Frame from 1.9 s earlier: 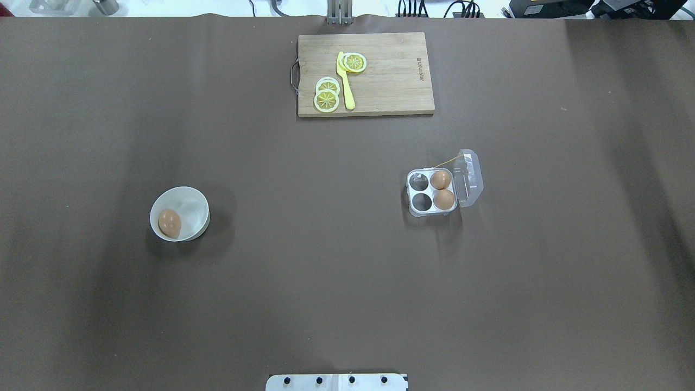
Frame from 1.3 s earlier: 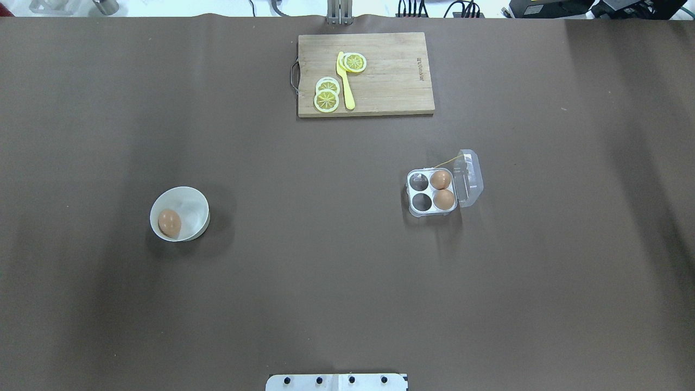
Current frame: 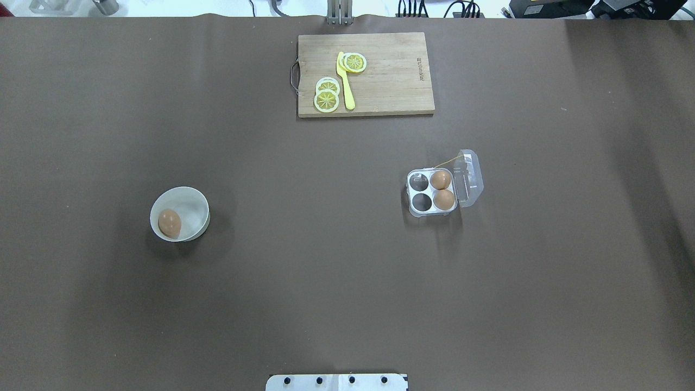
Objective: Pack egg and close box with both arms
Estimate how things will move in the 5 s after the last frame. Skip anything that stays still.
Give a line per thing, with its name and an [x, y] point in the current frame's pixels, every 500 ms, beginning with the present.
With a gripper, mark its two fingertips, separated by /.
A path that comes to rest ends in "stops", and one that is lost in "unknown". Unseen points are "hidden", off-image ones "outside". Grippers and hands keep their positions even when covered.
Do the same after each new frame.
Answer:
robot's left gripper: outside [10, 113]/[52, 110] [69, 129]/[109, 124] [113, 147]/[154, 141] [135, 165]/[175, 155] [132, 180]/[172, 170] [147, 202]/[186, 191] [160, 210]/[200, 200] [164, 212]/[204, 201] [162, 214]/[201, 204] [157, 216]/[194, 207]

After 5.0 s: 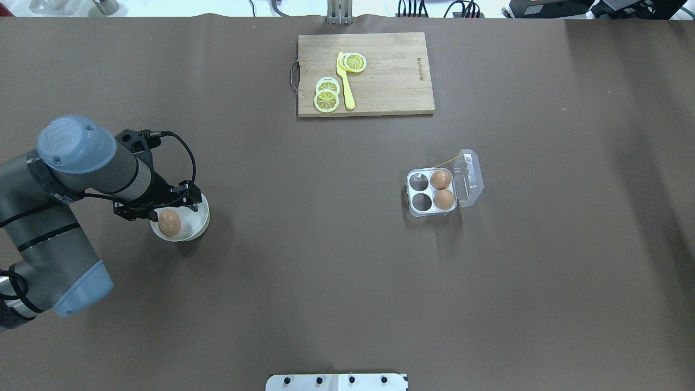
brown egg: [169, 223] [170, 223] [171, 224] [172, 225] [179, 224] [186, 223] [185, 223] [183, 220] [177, 218] [183, 208] [195, 200]
robot's left gripper: [158, 216]/[194, 207] [154, 218]/[192, 209] [158, 222]/[195, 213] [160, 225]/[197, 216] [167, 224]/[200, 217] [172, 223]/[198, 218] [175, 222]/[196, 218] [174, 220]/[195, 216] [169, 217]/[191, 213] [171, 209]/[194, 205] [194, 196]/[217, 193]

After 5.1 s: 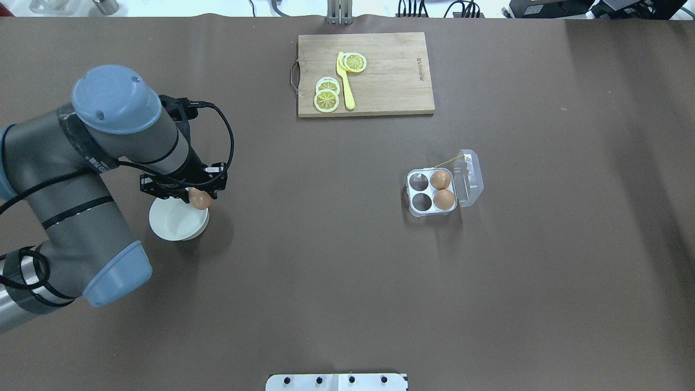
brown egg: [199, 198] [232, 184] [260, 172] [293, 163] [312, 159] [367, 166] [399, 173] [408, 182] [418, 191] [421, 198] [422, 200]
robot's left gripper: [199, 194]/[222, 191] [225, 184]/[247, 180] [254, 172]/[276, 168] [288, 160]/[309, 157] [321, 160]/[342, 156] [357, 165]/[378, 161] [387, 170]/[408, 167] [406, 177]/[427, 175] [411, 185]/[432, 184] [409, 189]/[430, 189] [414, 189]/[434, 189]

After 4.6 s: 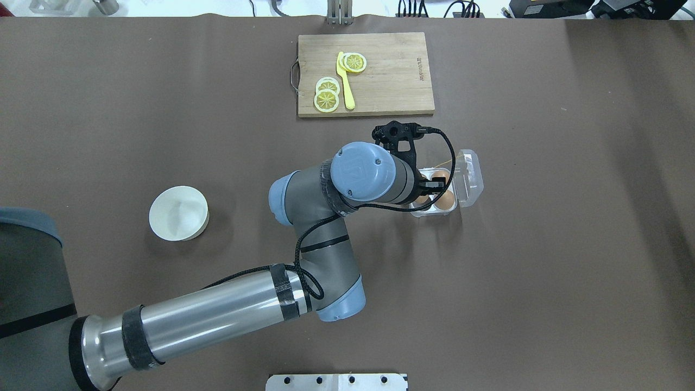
robot's left gripper: [409, 189]/[430, 189] [414, 189]/[435, 189] [416, 190]/[436, 191] [414, 190]/[435, 191] [413, 189]/[434, 190] [409, 189]/[437, 190] [405, 183]/[441, 184] [381, 166]/[422, 167] [335, 148]/[375, 151] [264, 127]/[304, 132] [178, 122]/[217, 129]

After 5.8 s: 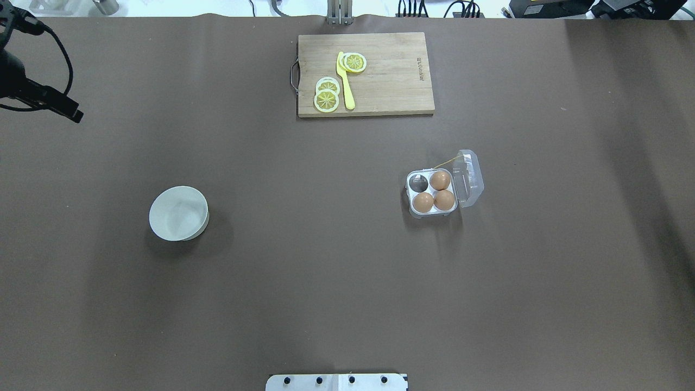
robot's left gripper: [41, 105]/[81, 118] outside/[17, 119] outside outside outside outside outside outside outside stops
robot's right gripper: outside outside outside outside [661, 133]/[694, 136] [634, 138]/[662, 141] [615, 148]/[640, 148] [589, 145]/[611, 145] [547, 126]/[564, 128] [515, 123]/[524, 125] [501, 142]/[505, 143]

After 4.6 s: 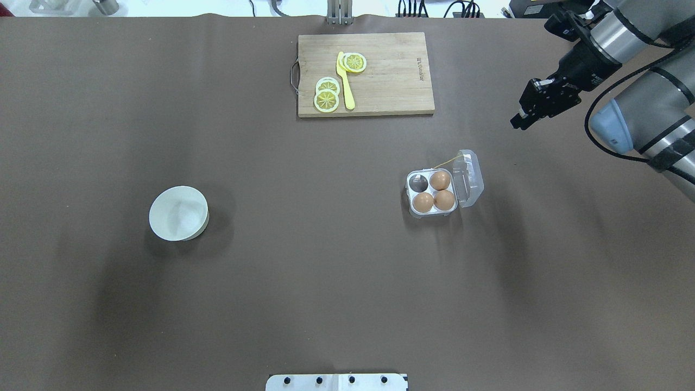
robot's right gripper: [514, 125]/[521, 126] [500, 144]/[503, 145] [487, 162]/[488, 162] [479, 168]/[480, 168] [470, 166]/[471, 166] [456, 160]/[457, 160] [449, 158]/[450, 158] [466, 140]/[471, 140] [505, 128]/[521, 130] [561, 117]/[589, 121] [631, 118]/[660, 120]

